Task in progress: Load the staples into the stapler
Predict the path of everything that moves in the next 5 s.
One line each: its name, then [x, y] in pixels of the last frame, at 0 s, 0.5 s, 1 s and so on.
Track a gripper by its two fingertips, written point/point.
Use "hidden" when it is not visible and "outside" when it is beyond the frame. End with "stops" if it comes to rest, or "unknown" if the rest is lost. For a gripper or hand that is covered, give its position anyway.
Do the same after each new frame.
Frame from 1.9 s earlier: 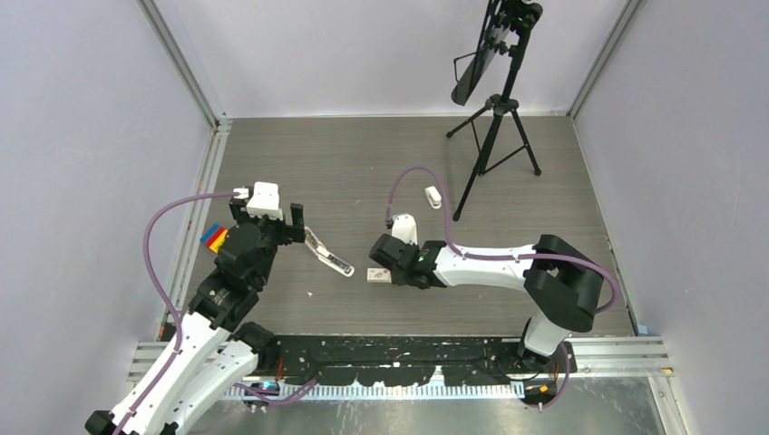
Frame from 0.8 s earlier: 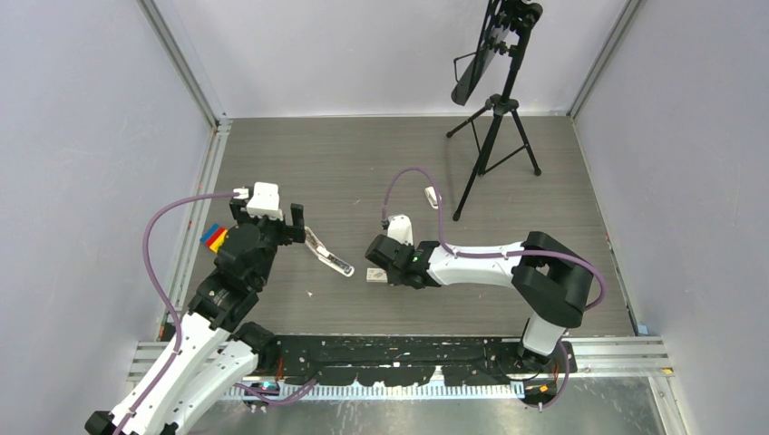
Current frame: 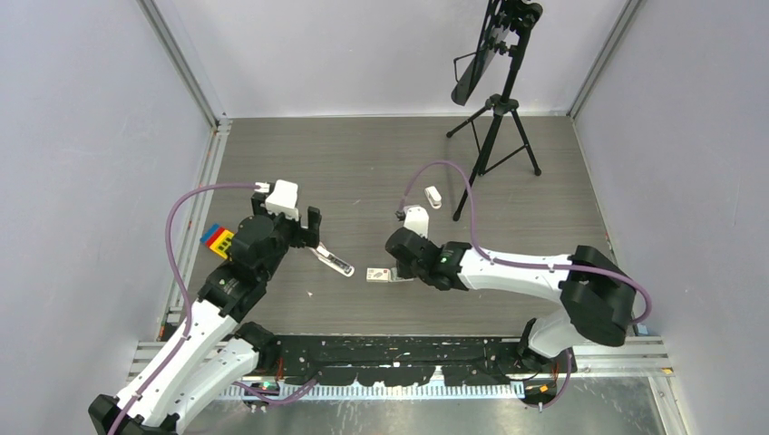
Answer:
robot's left gripper: [285, 206]/[320, 215] [285, 206]/[319, 215] [285, 206]/[319, 215] [285, 206]/[320, 215] [285, 206]/[320, 215] [285, 206]/[319, 215] [285, 207]/[319, 215] [304, 213]/[336, 219] [346, 229]/[368, 221] [369, 229]/[382, 213] [376, 230]/[384, 212]
robot's right gripper: [399, 263]/[405, 262] [394, 271]/[402, 269] [392, 274]/[400, 272] [393, 273]/[401, 271] [394, 273]/[401, 271] [394, 274]/[401, 272] [395, 271]/[399, 270] [393, 252]/[397, 250] [390, 240]/[394, 237] [385, 230]/[388, 227] [379, 224]/[382, 221]

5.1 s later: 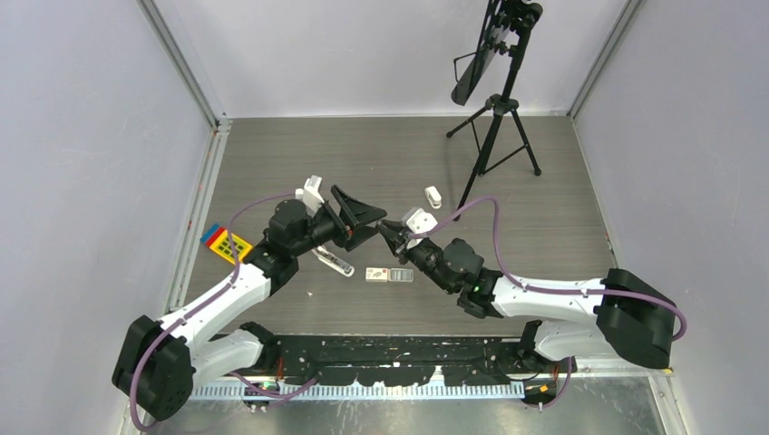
robot's left gripper: [377, 230]/[385, 212] [381, 228]/[385, 214] [382, 225]/[384, 215] [382, 222]/[384, 215] [382, 221]/[383, 215] [381, 222]/[386, 219] [396, 235]/[404, 236] [401, 236]/[409, 239] [407, 236]/[418, 240] [390, 233]/[421, 243] [370, 218]/[405, 226]
robot's right gripper: [378, 224]/[381, 221] [377, 223]/[381, 220] [376, 223]/[380, 220] [376, 223]/[379, 220] [374, 226]/[382, 219] [398, 236]/[418, 220] [449, 241]/[475, 232] [463, 254]/[491, 249] [471, 256]/[498, 253] [476, 260]/[509, 262] [439, 262]/[475, 257]

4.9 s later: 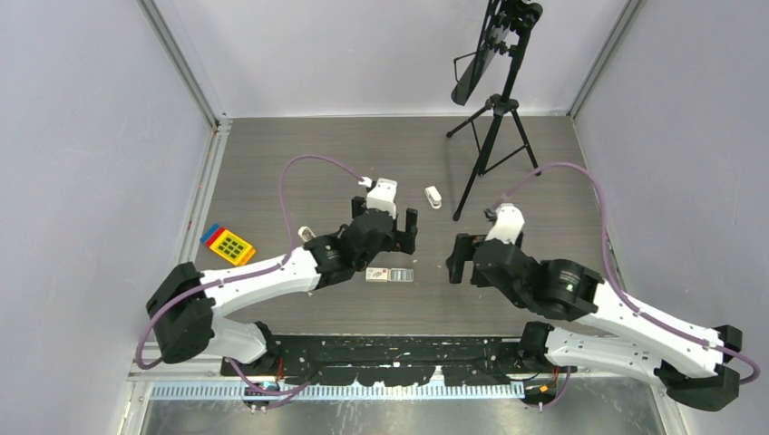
robot's left gripper: [379, 219]/[414, 228] [302, 201]/[339, 198] [282, 202]/[317, 195] [274, 206]/[312, 203] [257, 179]/[299, 177] [252, 180]/[294, 181] [248, 182]/[290, 183] stops
robot's right gripper: [449, 262]/[485, 259] [408, 247]/[438, 235] [399, 238]/[422, 226] [404, 239]/[420, 226] [406, 242]/[415, 233] [404, 248]/[411, 240] [404, 250]/[408, 245] [395, 249]/[397, 246] [361, 240]/[364, 237] [342, 250]/[344, 248] [340, 261]/[342, 258]

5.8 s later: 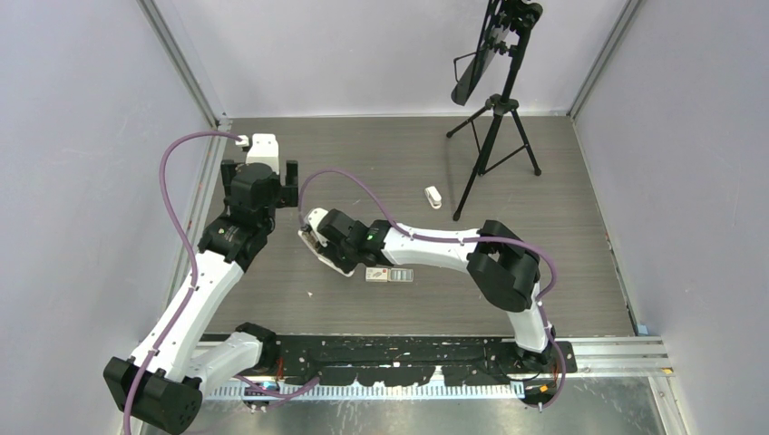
robot's left gripper: [243, 182]/[285, 182] [244, 183]/[286, 182] [244, 183]/[286, 182] [245, 183]/[287, 183] [246, 182]/[288, 183] [247, 182]/[288, 183] [249, 182]/[290, 183] [255, 185]/[295, 185] [267, 202]/[305, 199] [277, 222]/[313, 216] [282, 226]/[317, 220]
robot's right gripper: [338, 264]/[340, 261] [338, 261]/[340, 258] [336, 260]/[339, 257] [337, 261]/[339, 258] [337, 261]/[339, 258] [339, 263]/[341, 260] [337, 267]/[343, 256] [348, 270]/[356, 258] [352, 276]/[358, 263] [343, 269]/[349, 256] [341, 270]/[345, 261]

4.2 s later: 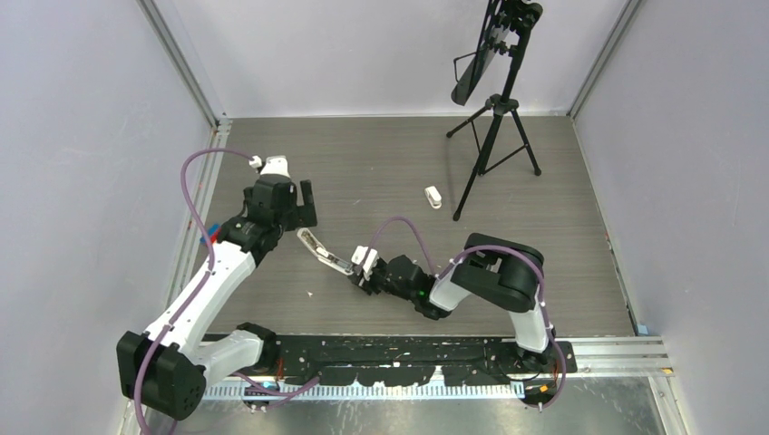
robot's left gripper: [273, 215]/[310, 211] [280, 226]/[315, 220] [286, 226]/[319, 220] [303, 229]/[317, 226] [327, 248]/[337, 246] [307, 239]/[336, 237] [277, 215]/[314, 220] [251, 215]/[292, 216] [242, 219]/[283, 218] stops
robot's right gripper: [348, 275]/[355, 262] [342, 269]/[347, 257] [342, 267]/[344, 262] [342, 266]/[344, 262] [342, 266]/[344, 261] [346, 270]/[354, 254] [344, 257]/[359, 235] [348, 272]/[362, 252] [344, 268]/[351, 259] stops

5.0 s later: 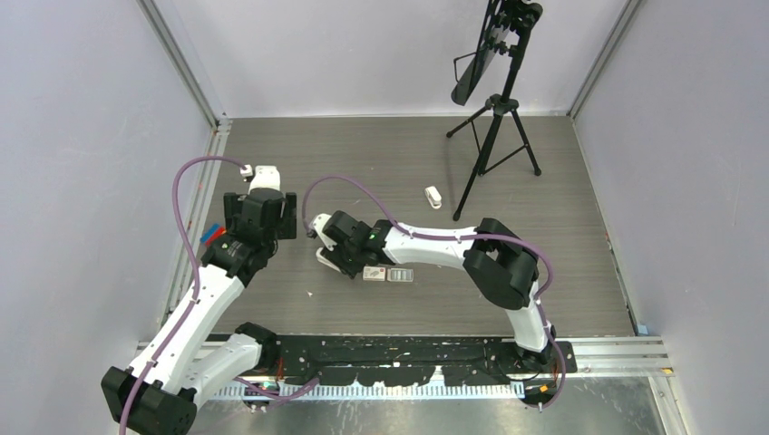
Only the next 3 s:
large white stapler: [335, 262] [352, 229] [405, 199] [413, 201] stops
robot's left gripper: [241, 220]/[282, 219] [241, 221]/[282, 220] [244, 221]/[284, 220] [245, 221]/[285, 220] [247, 220]/[288, 219] [227, 228]/[270, 225] [228, 242]/[269, 238]
robot's right gripper: [346, 269]/[352, 260] [363, 236]/[370, 228] [410, 206]/[418, 200] [419, 213]/[428, 208] [425, 203]/[451, 196] [517, 197]/[557, 204] [568, 225]/[608, 238]

